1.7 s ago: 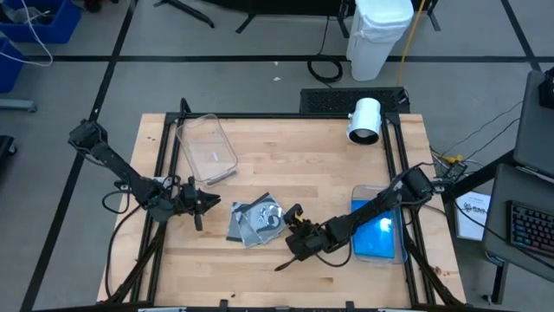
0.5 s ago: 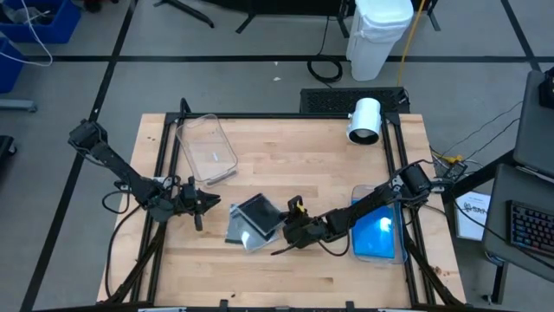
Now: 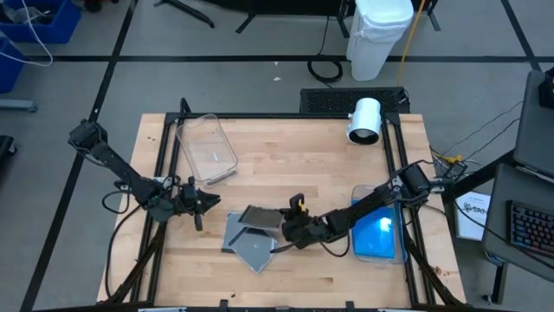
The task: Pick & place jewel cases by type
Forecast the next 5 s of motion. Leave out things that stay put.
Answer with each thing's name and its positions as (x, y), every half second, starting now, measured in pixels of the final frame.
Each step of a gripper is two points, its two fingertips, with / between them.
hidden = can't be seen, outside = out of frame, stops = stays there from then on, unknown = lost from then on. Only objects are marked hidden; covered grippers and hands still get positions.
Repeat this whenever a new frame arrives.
dark jewel case: (261, 218) (280, 218) (298, 217) (317, 217) (315, 209) (327, 223) (348, 251) (363, 273) (324, 207) (302, 192) (261, 176)
robot's right gripper: (280, 212)/(280, 210) (278, 207)/(278, 205) (302, 193)/(302, 191) (321, 220)/(321, 218) (332, 239)/(331, 238) (324, 179)/(325, 178) (321, 215)/(321, 213) (358, 266)/(356, 265) (320, 216)/(320, 214) (319, 185)/(320, 183) (274, 185)/(274, 184)

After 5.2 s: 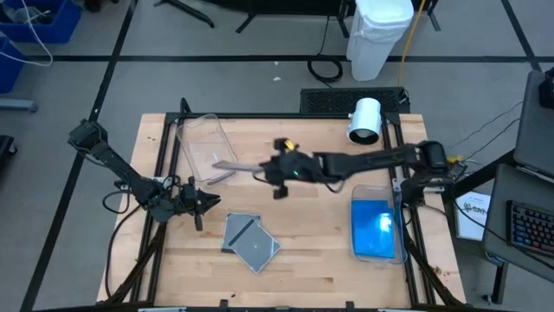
dark jewel case: (237, 166) (216, 152) (223, 155) (228, 166) (231, 174) (238, 157) (245, 140) (248, 149) (246, 160) (245, 166) (244, 170)
clear plastic container: (207, 150) (207, 150) (211, 150) (224, 154) (243, 158) stops
robot's right gripper: (261, 166)/(261, 165) (239, 149)/(239, 148) (246, 151)/(246, 150) (253, 167)/(253, 166) (254, 174)/(254, 173) (262, 147)/(262, 146) (266, 143)/(266, 142) (265, 147)/(266, 142) (260, 158)/(261, 152) (249, 168)/(249, 163) (239, 169)/(239, 164)

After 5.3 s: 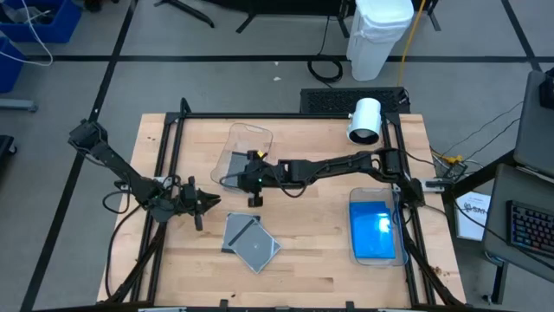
grey jewel case: (255, 247) (255, 247) (255, 247) (255, 247) (255, 247) (255, 247) (255, 247) (252, 245) (249, 244) (248, 241) (248, 235)
robot's right gripper: (238, 179)/(238, 174) (251, 237)/(249, 231) (291, 278)/(287, 274) (296, 245)/(290, 242) (287, 251)/(279, 246) (284, 256)/(276, 251) (280, 252)/(271, 246) (279, 249)/(270, 243) (277, 240)/(269, 232) (278, 237)/(274, 232) (271, 235)/(271, 234)

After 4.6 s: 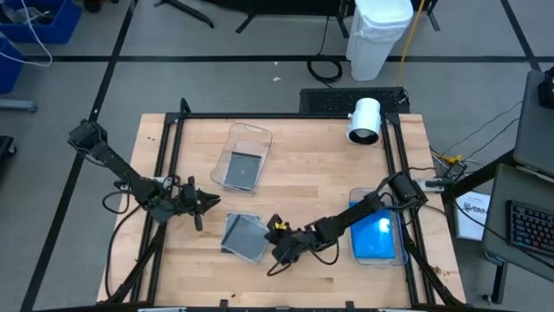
grey jewel case: (247, 239) (248, 234) (251, 228) (272, 212) (299, 194) (310, 188) (316, 199) (316, 212) stops
robot's right gripper: (277, 236)/(274, 233) (270, 235)/(269, 234) (269, 231)/(269, 230) (291, 220)/(291, 218) (320, 203)/(320, 201) (326, 199)/(326, 198) (327, 210)/(327, 209) (330, 222)/(330, 221) stops

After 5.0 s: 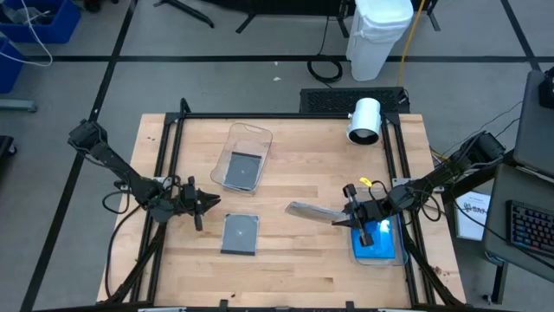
grey jewel case: (316, 212) (316, 212) (316, 212) (316, 212) (316, 212) (316, 213) (319, 225) (322, 237) (316, 198) (314, 168) (311, 196)
robot's right gripper: (330, 222)/(330, 220) (330, 222)/(330, 220) (330, 222)/(330, 220) (330, 222)/(330, 220) (330, 222)/(330, 220) (330, 222)/(330, 220) (333, 229)/(333, 228) (341, 242)/(341, 241) (323, 211)/(323, 210) (331, 175)/(331, 174) (319, 203)/(319, 202)

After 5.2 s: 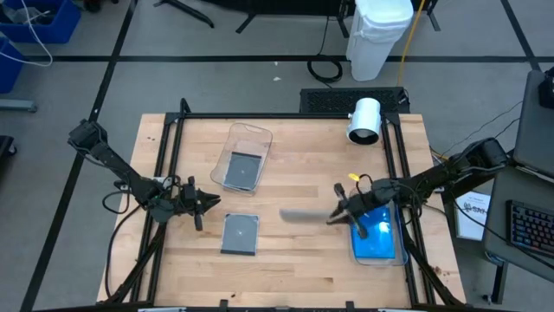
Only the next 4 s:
grey jewel case: (309, 216) (342, 263) (356, 270) (320, 235) (319, 236) (319, 236) (319, 235) stops
robot's left gripper: (221, 197)/(222, 200) (221, 197)/(222, 200) (221, 197)/(222, 200) (222, 198)/(222, 202) (222, 196)/(222, 199) (218, 176)/(220, 178) (235, 207)/(234, 211) (272, 219)/(272, 224) (277, 209)/(279, 224)
robot's right gripper: (324, 221)/(323, 220) (353, 254)/(352, 253) (363, 260)/(362, 259) (334, 237)/(334, 236) (334, 237)/(333, 236) (334, 237)/(333, 236) (333, 236)/(332, 234) stops

